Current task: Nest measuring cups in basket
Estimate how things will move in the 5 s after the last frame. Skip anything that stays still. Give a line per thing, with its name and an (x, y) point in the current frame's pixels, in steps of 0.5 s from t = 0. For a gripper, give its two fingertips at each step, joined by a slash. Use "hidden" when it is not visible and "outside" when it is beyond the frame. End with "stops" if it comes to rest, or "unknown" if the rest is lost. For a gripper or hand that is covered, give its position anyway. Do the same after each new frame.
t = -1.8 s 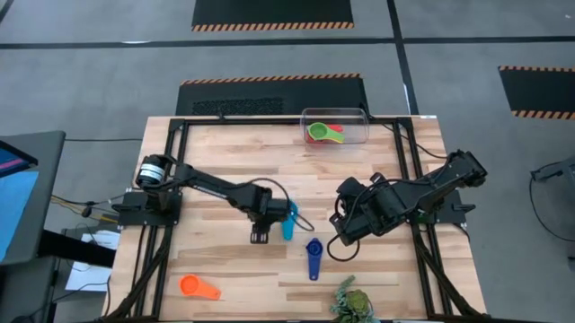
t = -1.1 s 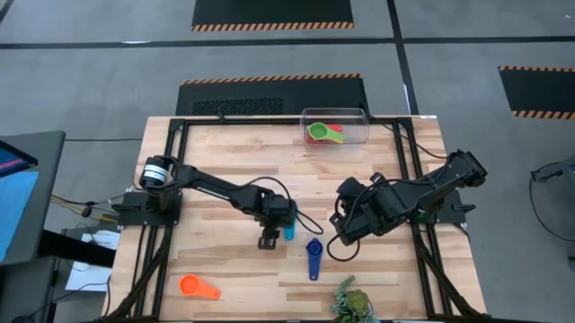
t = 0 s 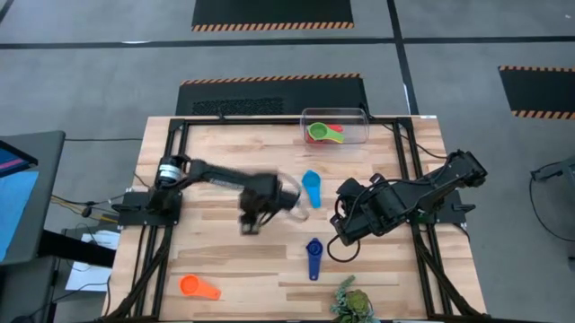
orange measuring cup: (199, 287) (199, 287) (199, 287) (241, 268) (255, 264) (269, 259) (278, 257) (276, 257) (292, 254) (291, 254) hidden
robot's left gripper: (243, 212)/(242, 221) (194, 266)/(196, 274) (169, 296)/(169, 296) (215, 257)/(215, 257) (227, 264)/(227, 264) (250, 256)/(250, 256) (257, 244)/(257, 244) (259, 260)/(259, 260) (294, 250)/(294, 250) (292, 267)/(292, 267) (294, 262)/(294, 262)
robot's right gripper: (346, 198)/(350, 194) (345, 200)/(350, 195) (344, 195)/(348, 191) (342, 195)/(346, 191) (343, 199)/(348, 194) (346, 198)/(350, 194) (347, 201)/(351, 196) (347, 201)/(351, 196) (348, 203)/(351, 197) (350, 209)/(352, 203) (350, 210)/(352, 204)

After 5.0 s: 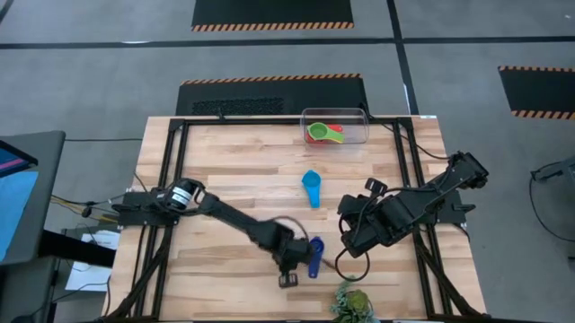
light blue measuring cup: (312, 188) (319, 170) stops
dark blue measuring cup: (315, 256) (328, 231) (327, 231) (329, 231) (330, 230) (332, 229) (333, 225) (336, 221) (338, 220) hidden (338, 220)
robot's left gripper: (294, 262)/(294, 262) (307, 225)/(307, 225) (314, 243)/(314, 243) (321, 229)/(321, 229) (326, 239)/(326, 239) (321, 236)/(321, 236) (322, 229)/(322, 229) (320, 229)/(320, 229) (319, 220)/(319, 220) (329, 228)/(329, 228) (326, 215)/(326, 215)

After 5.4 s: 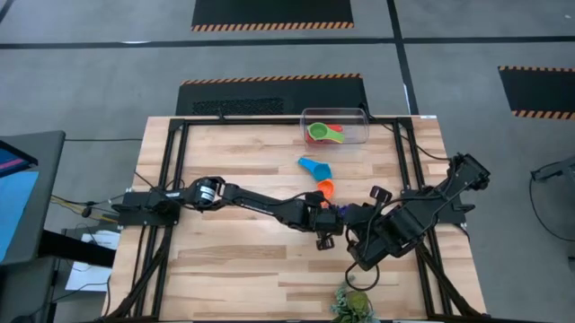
dark blue measuring cup: (341, 219) hidden hidden (354, 223) (354, 223) (354, 223) (354, 223) (354, 223) (354, 223) hidden hidden
robot's left gripper: (329, 219)/(329, 219) (331, 233)/(331, 233) (335, 238)/(335, 238) (344, 231)/(344, 231) (339, 226)/(339, 226) (281, 191)/(281, 191) (249, 170)/(249, 170) (231, 188)/(231, 188) (239, 190)/(239, 190) stops
robot's right gripper: (353, 218)/(356, 212) (353, 219)/(356, 213) (353, 219)/(356, 213) (355, 215)/(358, 208) (359, 217)/(361, 210) (356, 211)/(359, 204) (349, 199)/(354, 194) (335, 209)/(339, 205) (339, 225)/(343, 221) (346, 239)/(348, 236) (356, 237)/(356, 237)

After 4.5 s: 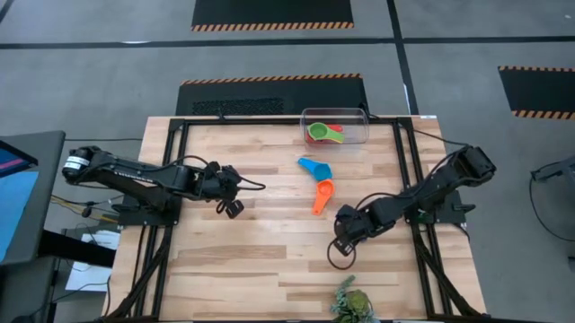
robot's right gripper: (346, 239)/(348, 236) (356, 237)/(356, 237) (348, 209)/(349, 209) (347, 197)/(347, 197) (333, 204)/(334, 204) (342, 191)/(342, 191) (344, 183)/(345, 183) (326, 197)/(327, 197) (317, 205)/(318, 205) (327, 205)/(327, 205) (303, 194)/(303, 194)

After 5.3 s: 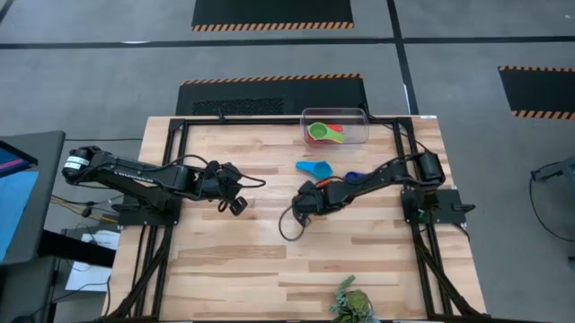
orange measuring cup: (321, 196) (321, 195) (321, 195) (328, 191) stops
robot's right gripper: (312, 203)/(312, 202) (328, 208)/(328, 208) (313, 207)/(313, 207) (332, 205)/(333, 205) (321, 220)/(322, 220) (302, 223)/(302, 222) (292, 203)/(293, 202) (316, 185)/(316, 184) (343, 148)/(343, 147) (363, 149)/(364, 149) (334, 162)/(335, 161)

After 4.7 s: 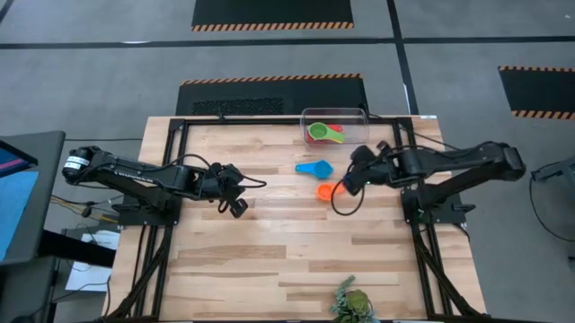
light blue measuring cup: (315, 169) (315, 169) (315, 169) (315, 169) (315, 169) (315, 169) (315, 169) (316, 169) (319, 169) (326, 172) (332, 176)
orange measuring cup: (332, 190) (332, 190) (332, 190) (332, 190) (332, 190) (332, 190) (332, 190) (332, 190) (332, 190) (337, 196) (343, 203)
robot's left gripper: (245, 189)/(245, 189) (247, 188)/(247, 188) (249, 170)/(249, 170) (257, 163)/(257, 163) (289, 163)/(289, 163) (304, 162)/(304, 162) (296, 159)/(296, 159) (298, 159)/(298, 159) (299, 162)/(299, 162) (312, 190)/(312, 190) (330, 187)/(330, 187)
robot's right gripper: (351, 162)/(352, 161) (331, 155)/(332, 154) (328, 144)/(328, 144) (323, 158)/(324, 157) (334, 158)/(334, 157) (354, 166)/(355, 165) (357, 170)/(358, 169) (355, 171)/(356, 170) (353, 172)/(353, 172) stops

